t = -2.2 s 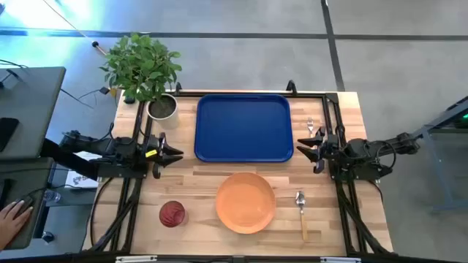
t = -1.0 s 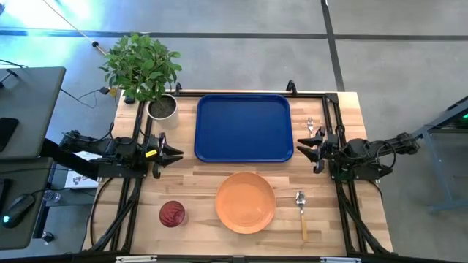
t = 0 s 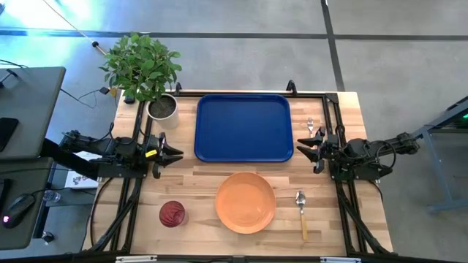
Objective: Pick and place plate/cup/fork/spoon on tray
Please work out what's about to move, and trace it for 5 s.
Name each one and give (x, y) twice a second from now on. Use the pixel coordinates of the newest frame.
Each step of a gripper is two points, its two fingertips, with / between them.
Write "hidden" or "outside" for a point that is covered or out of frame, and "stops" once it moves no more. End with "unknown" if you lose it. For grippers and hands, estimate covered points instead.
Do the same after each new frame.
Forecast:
robot's left gripper: (183, 154)/(183, 158) (183, 154)/(183, 158) (183, 154)/(183, 158) (183, 154)/(183, 157) (177, 142)/(176, 145) (167, 128)/(166, 131) (165, 118)/(163, 124) (187, 122)/(188, 130) (203, 127)/(205, 135) (216, 142)/(219, 150) (223, 153)/(226, 160)

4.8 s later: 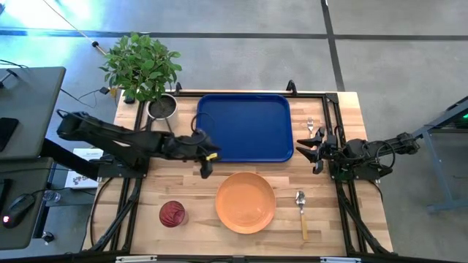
orange plate: (246, 202) (246, 202) (246, 202) (246, 202) (246, 202) (245, 202) (244, 202) (250, 195) (258, 173) (252, 142) (247, 118)
robot's left gripper: (222, 150)/(224, 157) (225, 160)/(227, 167) (226, 165)/(229, 174) (225, 170)/(229, 179) (226, 174)/(230, 182) (227, 176)/(230, 180) (231, 179)/(231, 179) (236, 171)/(236, 171) (243, 150)/(243, 150) (236, 122)/(236, 122) (224, 105)/(224, 105)

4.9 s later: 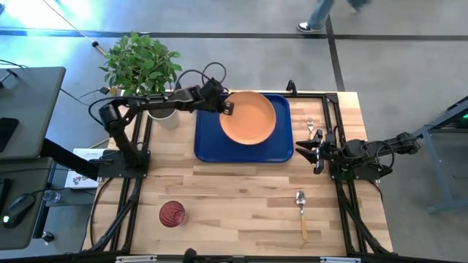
robot's left gripper: (225, 106)/(225, 106) (224, 110)/(224, 110) (224, 115)/(224, 115) (222, 115)/(224, 115) (221, 113)/(223, 113) (223, 105)/(226, 106) (224, 100)/(226, 102) (226, 116)/(227, 118) (229, 133)/(230, 136) stops
robot's right gripper: (296, 149)/(296, 143) (296, 149)/(296, 144) (296, 149)/(296, 144) (296, 149)/(296, 144) (297, 147)/(297, 142) (316, 130)/(313, 126) (330, 114)/(328, 111) (329, 106)/(331, 104) (319, 124)/(323, 124) (313, 135)/(319, 135) (314, 133)/(320, 133)

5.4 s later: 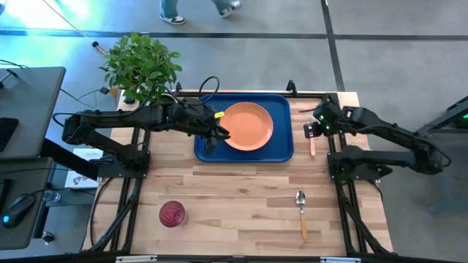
fork with pink handle: (312, 137) (312, 137) (312, 137) (312, 137) (312, 137) (311, 135) (305, 128) (290, 120) (280, 119) (279, 130) (279, 135)
robot's right gripper: (312, 131)/(318, 129) (310, 132)/(318, 131) (309, 132)/(316, 131) (308, 134)/(315, 133) (309, 135)/(313, 134) (310, 135)/(310, 135) (306, 126)/(306, 126) (289, 111)/(289, 111) (280, 112)/(280, 112) (278, 126)/(278, 126) (278, 132)/(279, 132)

